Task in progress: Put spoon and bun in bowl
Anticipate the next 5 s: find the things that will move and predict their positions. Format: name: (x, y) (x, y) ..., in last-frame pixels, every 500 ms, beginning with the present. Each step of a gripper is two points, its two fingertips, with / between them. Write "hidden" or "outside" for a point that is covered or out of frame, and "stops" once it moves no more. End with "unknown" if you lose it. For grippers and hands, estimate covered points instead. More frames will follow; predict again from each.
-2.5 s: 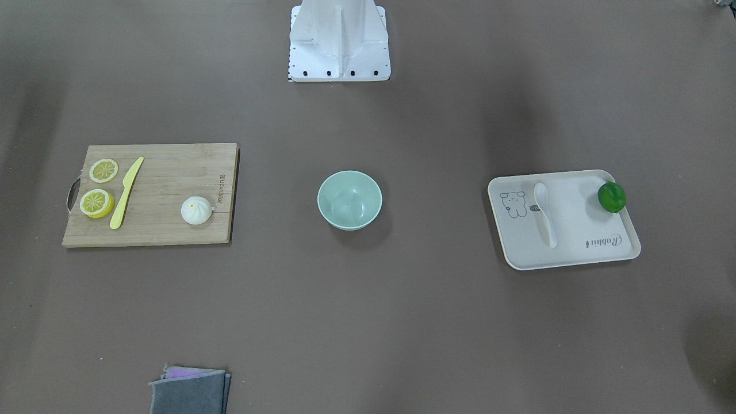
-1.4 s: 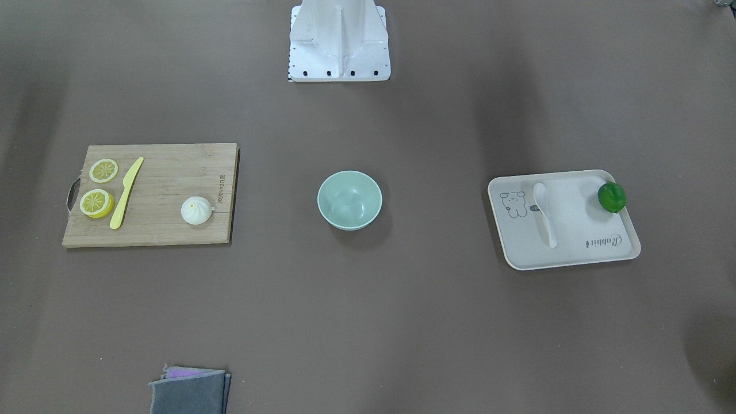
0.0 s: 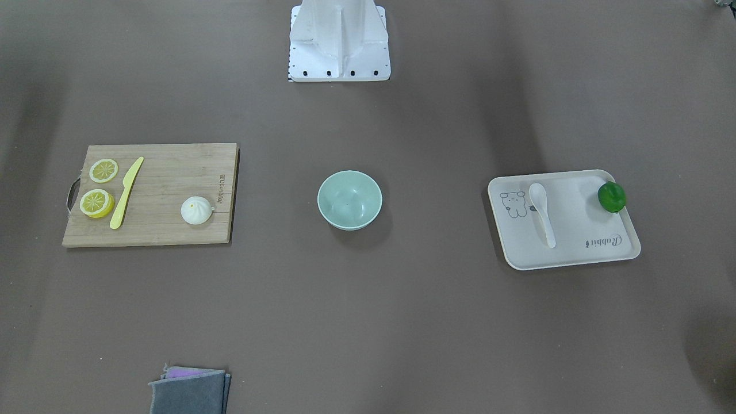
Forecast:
white spoon: (544, 213) (544, 213) (544, 213) (544, 213) (544, 213) (544, 213) (544, 213) (530, 213) (485, 210) (390, 197) (353, 201)
robot's left gripper: outside outside outside (724, 150)/(682, 145) (632, 194)/(594, 191) (584, 212)/(551, 210) (569, 217)/(542, 215) (554, 218)/(547, 217) (488, 209)/(481, 208) (383, 190)/(376, 189) (354, 200)/(347, 199)
robot's right gripper: outside outside outside outside (92, 177)/(45, 185) (136, 181)/(92, 189) (151, 183)/(107, 191) (153, 184)/(109, 192) (161, 188)/(117, 195) (183, 198)/(140, 204) (204, 197)/(162, 202)

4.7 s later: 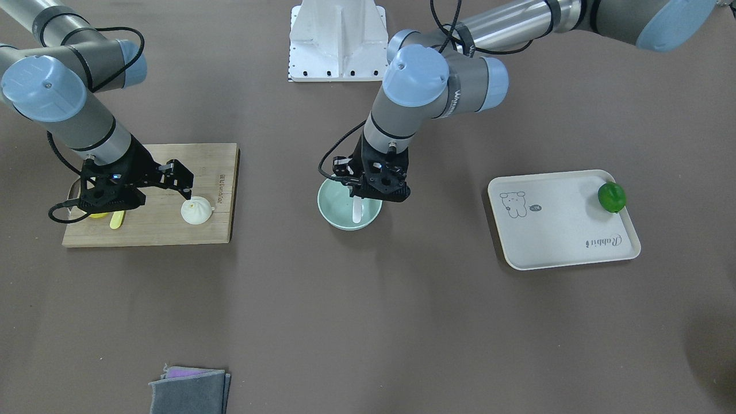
white spoon: (358, 193) (351, 205) (349, 211) stops
white bun: (197, 210) (197, 210) (202, 211) (210, 211) (219, 211) (274, 199) (326, 190) (345, 192) (348, 192) (341, 192) (339, 192)
robot's left gripper: (365, 193)/(357, 192) (354, 205)/(346, 204) (363, 216)/(344, 214) (376, 215)/(333, 210) (379, 218)/(335, 213) (438, 214)/(393, 205) (540, 204)/(496, 193) (566, 197)/(522, 185) (632, 191)/(587, 178) outside/(688, 164) outside
robot's right gripper: (190, 198)/(147, 204) (208, 197)/(166, 202) (213, 201)/(171, 206) (214, 204)/(176, 208) (210, 207)/(198, 208) (273, 197)/(265, 198) (365, 177)/(360, 177) (360, 181)/(332, 180) (235, 182)/(190, 184) (71, 180)/(19, 188) outside

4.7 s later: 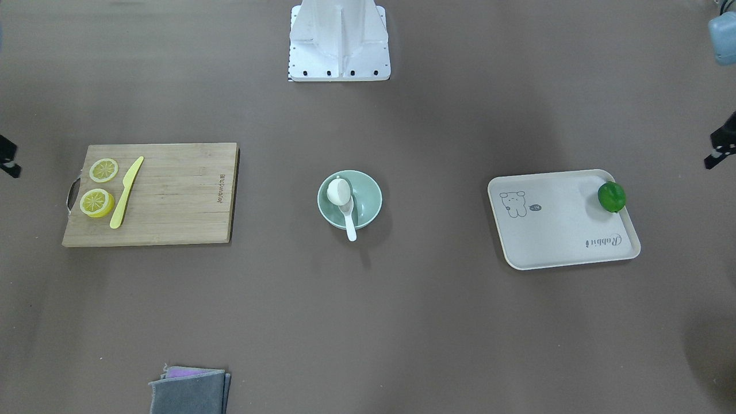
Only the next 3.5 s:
robot's left gripper: outside/(725, 153) outside outside stops
robot's right gripper: (16, 176)/outside outside outside outside stops

